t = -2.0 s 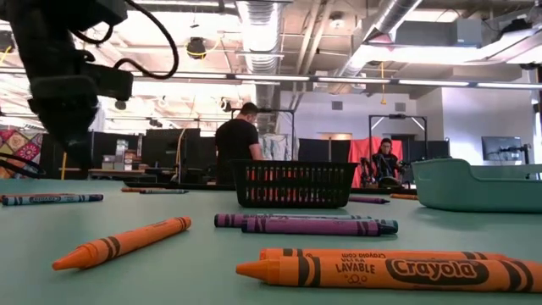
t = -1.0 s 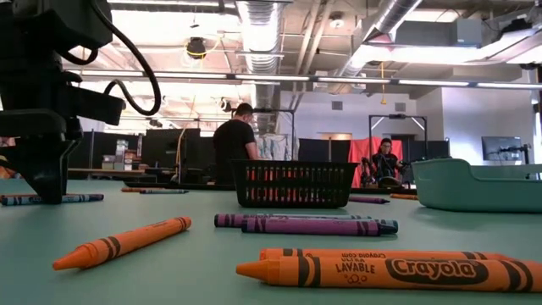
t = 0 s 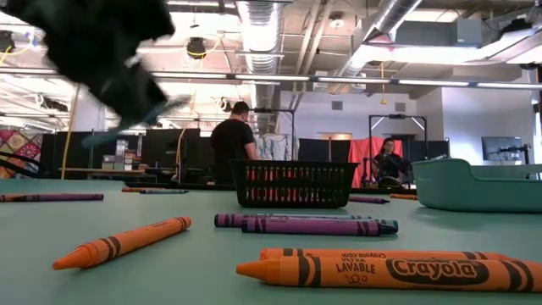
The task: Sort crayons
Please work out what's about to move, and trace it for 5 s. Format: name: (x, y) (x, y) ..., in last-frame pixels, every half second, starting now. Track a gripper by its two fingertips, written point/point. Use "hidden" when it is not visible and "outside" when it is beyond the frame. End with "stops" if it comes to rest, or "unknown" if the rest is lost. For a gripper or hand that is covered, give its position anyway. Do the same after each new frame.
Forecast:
teal crayon: (137, 121) (294, 74) (438, 90) (512, 128) (480, 144) hidden hidden hidden hidden hidden hidden
robot's left gripper: (148, 122)/(147, 120) (314, 87)/(314, 85) (461, 95)/(461, 94) (535, 127)/(537, 126) (502, 132)/(504, 132) (462, 162)/(470, 161) (400, 116)/(407, 116) (235, 82)/(234, 79) (123, 108)/(105, 100) (119, 123)/(79, 98) (138, 86)/(60, 97)

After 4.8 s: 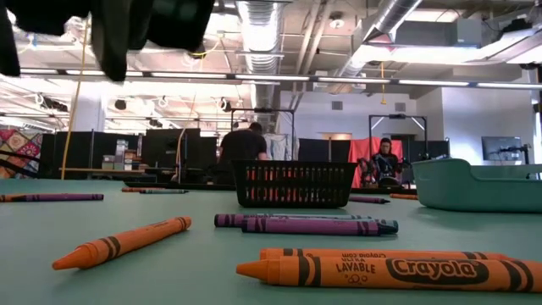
orange crayon: (124, 242) (124, 242) (124, 242) (134, 233) (181, 185) (228, 136) (258, 121) (260, 149) hidden hidden hidden
robot's left gripper: (104, 79)/(10, 73) (162, 196)/(95, 207) (176, 223)/(123, 229) (140, 263)/(117, 265) (133, 189)/(130, 189) (210, 93)/(209, 93) (247, 125)/(248, 125) (268, 152)/(270, 151) (264, 154)/(272, 151) (235, 109)/(243, 108) (185, 86)/(187, 82)
robot's right gripper: outside outside outside outside outside outside outside outside outside outside/(534, 41) outside

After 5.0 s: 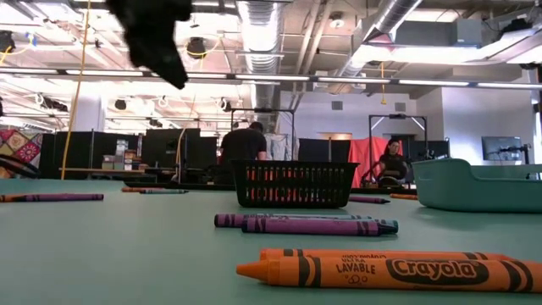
robot's left gripper: (185, 86)/(187, 82) (149, 30)/(130, 7) (150, 33)/(134, 12) (150, 33)/(134, 11) (150, 33)/(134, 11) (149, 35)/(133, 14) (149, 35)/(133, 14) (148, 39)/(132, 19) (148, 38)/(132, 18) (149, 52)/(132, 34) (144, 83)/(126, 71)
robot's right gripper: outside outside outside outside outside outside outside outside outside (320, 108)/(320, 108) (284, 152)/(287, 153)

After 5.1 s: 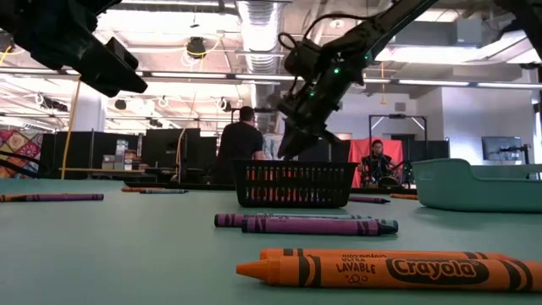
robot's left gripper: (143, 86)/(125, 75) (132, 107)/(115, 99) (86, 156)/(70, 149) outside outside outside outside outside outside outside outside
robot's right gripper: (280, 154)/(285, 156) (295, 132)/(300, 135) (307, 64)/(312, 69) (327, 44)/(332, 54) (311, 43)/(316, 52) (317, 43)/(322, 51) (318, 46)/(323, 54) (319, 46)/(323, 54) (319, 46)/(323, 54) (322, 48)/(326, 57) (323, 49)/(327, 57)

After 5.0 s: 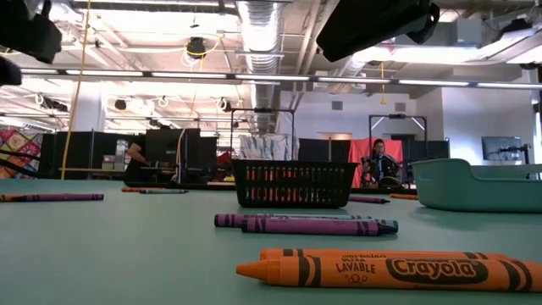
purple crayon: hidden hidden hidden hidden hidden hidden hidden hidden (98, 71) (254, 86) hidden
robot's left gripper: outside outside outside outside outside outside outside outside (0, 119)/outside (265, 101)/(265, 101) (272, 116)/(273, 114)
robot's right gripper: (323, 49)/(327, 57) (329, 68)/(333, 75) (330, 68)/(334, 74) (327, 69)/(332, 76) (328, 69)/(332, 75) (328, 69)/(332, 76) (328, 69)/(332, 75) (330, 68)/(334, 74) (335, 65)/(339, 72) (344, 64)/(346, 71) (401, 14)/(401, 16)

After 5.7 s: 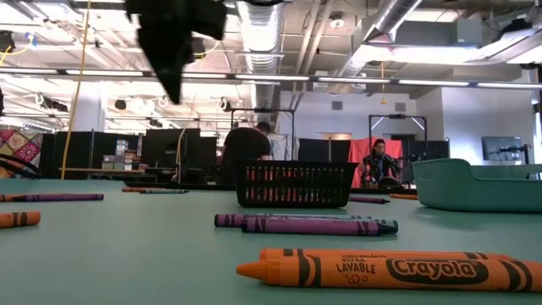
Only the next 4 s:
purple crayon: (59, 197) (59, 197) (59, 197) (59, 197) (61, 199) (63, 202) (68, 211) (73, 219) (75, 222)
orange crayon: (32, 197) (32, 197) (32, 197) (32, 197) (32, 197) (37, 195) (111, 156) (184, 116) (251, 128)
robot's left gripper: (179, 104)/(177, 102) (91, 148)/(88, 148) (33, 182)/(30, 183) (8, 182)/(1, 184) outside outside (61, 162)/(61, 162) (161, 103)/(161, 102) (264, 134)/(265, 133)
robot's right gripper: outside (395, 56)/(397, 56) (376, 79)/(380, 77) (379, 91)/(382, 89) (377, 90)/(380, 88) (377, 90)/(379, 88) (375, 84)/(375, 84) (396, 54)/(390, 55) (387, 74)/(383, 73)

